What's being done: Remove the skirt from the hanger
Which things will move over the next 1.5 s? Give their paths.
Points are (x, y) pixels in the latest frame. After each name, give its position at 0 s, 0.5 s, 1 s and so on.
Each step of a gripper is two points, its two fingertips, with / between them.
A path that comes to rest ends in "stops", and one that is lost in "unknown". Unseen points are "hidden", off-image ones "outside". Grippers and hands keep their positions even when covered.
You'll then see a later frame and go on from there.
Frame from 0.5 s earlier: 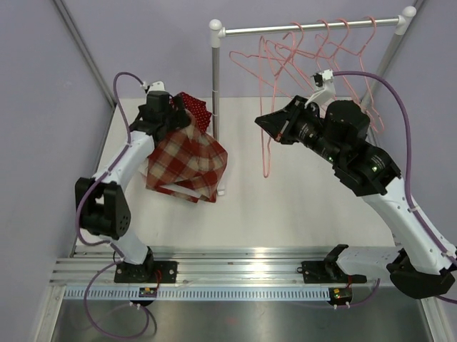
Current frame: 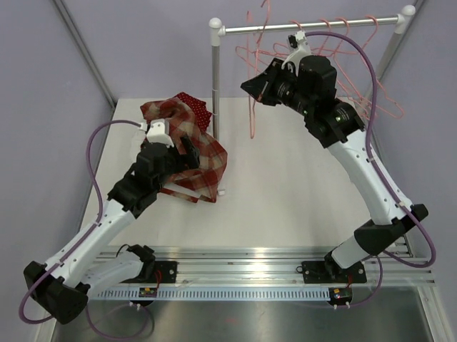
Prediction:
pink wire hanger: (255, 68) (255, 85) (270, 83) (257, 75)
robot's left gripper: (173, 154)/(198, 151) (184, 166)/(210, 165) (186, 157)/(213, 159) (152, 159)/(172, 170)
robot's right gripper: (244, 86)/(244, 86) (243, 101)/(243, 101) (272, 111)/(293, 115) (364, 177)/(391, 172)

